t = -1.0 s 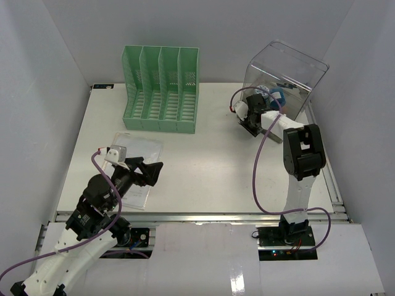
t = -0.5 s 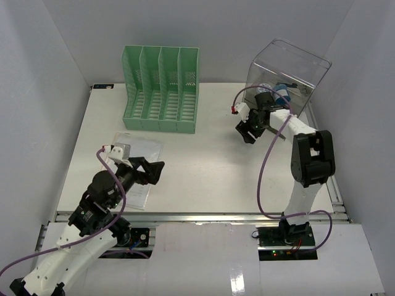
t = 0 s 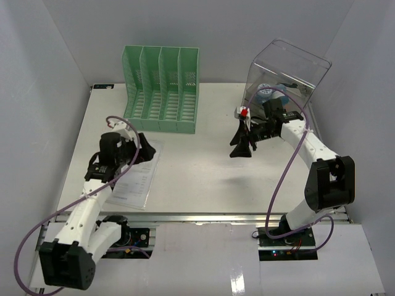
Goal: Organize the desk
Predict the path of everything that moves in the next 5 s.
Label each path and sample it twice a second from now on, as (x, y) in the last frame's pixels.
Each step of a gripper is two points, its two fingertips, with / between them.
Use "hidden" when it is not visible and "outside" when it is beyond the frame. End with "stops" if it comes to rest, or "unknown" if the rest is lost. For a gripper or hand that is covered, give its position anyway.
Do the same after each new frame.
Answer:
clear document pouch with papers: (130, 170) (130, 170) (130, 170) (133, 172) (141, 178) (153, 176) (160, 176) (161, 177) (168, 180) (181, 177) (185, 178)
robot's left gripper: (137, 153)/(154, 150) (103, 149)/(119, 142) (103, 150)/(117, 144) (111, 149)/(122, 145) (129, 150)/(129, 150) (149, 144)/(149, 144) (161, 145)/(161, 145) (162, 146)/(162, 146) (162, 147)/(169, 149) (180, 151)/(185, 162) (192, 159)/(192, 159)
robot's right gripper: (229, 155)/(229, 144) (227, 160)/(227, 151) (227, 159)/(227, 150) (227, 159)/(227, 150) (227, 160)/(227, 150) (215, 165)/(217, 154) (191, 156)/(191, 144) (183, 159)/(183, 151) (185, 164)/(185, 164) (198, 159)/(198, 159) (205, 159)/(204, 157)

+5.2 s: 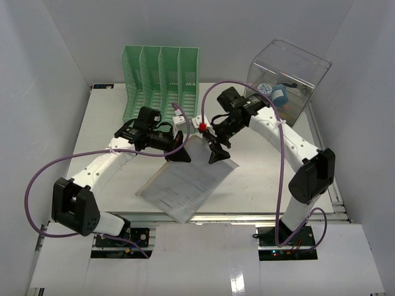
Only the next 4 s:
clear document pouch with papers: (187, 178) (172, 133) (155, 78) (152, 59) (160, 57) (167, 71) (172, 79) stops
robot's left gripper: (191, 160)/(191, 160) (166, 120)/(166, 120) (138, 58)/(138, 58) (146, 51)/(146, 51) (156, 48)/(156, 48) (166, 68)/(166, 68) (157, 76)/(174, 82) (123, 89)/(146, 97) (154, 145)/(168, 157)
robot's right gripper: (209, 163)/(202, 147) (249, 123)/(255, 105) (243, 154)/(247, 140) (243, 154)/(247, 138) (243, 153)/(248, 138) (243, 153)/(248, 138) (245, 153)/(251, 139) (258, 145)/(271, 134) (264, 151)/(282, 143)

